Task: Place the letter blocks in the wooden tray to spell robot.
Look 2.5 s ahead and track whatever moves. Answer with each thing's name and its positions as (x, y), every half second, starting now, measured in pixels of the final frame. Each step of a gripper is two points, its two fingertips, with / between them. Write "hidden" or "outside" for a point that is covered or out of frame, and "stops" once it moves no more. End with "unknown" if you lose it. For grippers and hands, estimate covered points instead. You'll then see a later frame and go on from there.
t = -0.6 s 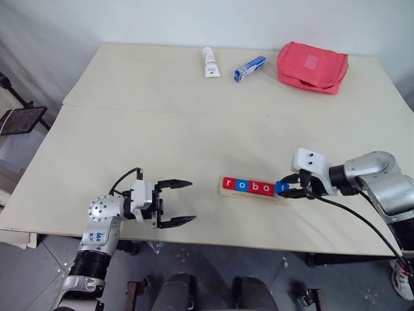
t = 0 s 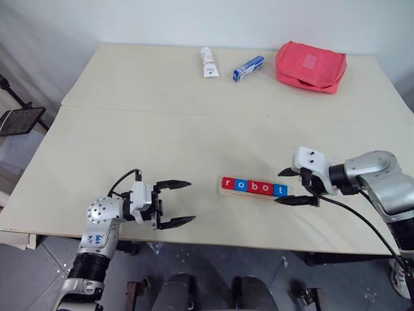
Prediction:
left gripper: (191, 184)/(196, 217) (191, 185)/(195, 218) (191, 186)/(195, 219) (191, 187)/(195, 220) (180, 177)/(186, 209) (163, 163)/(172, 190)
right gripper: (278, 176)/(274, 200) (296, 185)/(291, 206) (292, 191)/(291, 193) (283, 188)/(283, 190) (302, 188)/(300, 201) (331, 195)/(327, 224)

